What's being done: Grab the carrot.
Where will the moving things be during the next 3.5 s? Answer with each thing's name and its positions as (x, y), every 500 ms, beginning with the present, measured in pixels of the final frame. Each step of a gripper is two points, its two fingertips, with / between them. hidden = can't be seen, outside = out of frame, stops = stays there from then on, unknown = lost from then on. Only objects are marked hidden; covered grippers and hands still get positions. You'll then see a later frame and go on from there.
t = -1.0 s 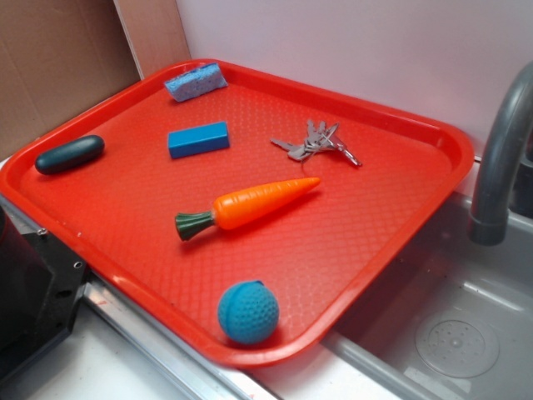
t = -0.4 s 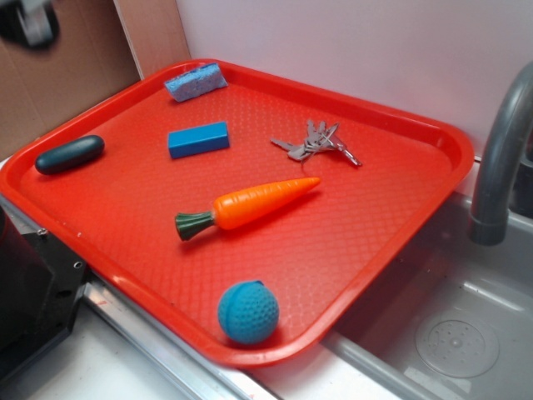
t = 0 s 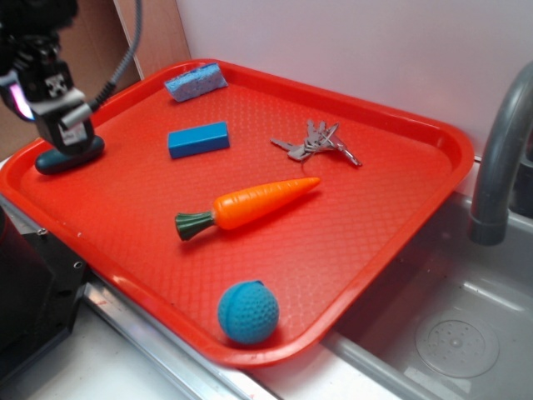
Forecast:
orange toy carrot: (247, 206) (247, 206) (247, 206) (247, 206) (247, 206) (246, 205) (242, 203) (233, 199)
robot's right gripper: (40, 110)/(76, 133) (52, 120)/(84, 141) (205, 137)/(233, 175) (224, 146)/(258, 185) (227, 115)/(262, 149) (207, 141)/(242, 172) (208, 209)/(240, 249) (202, 224)/(225, 254)

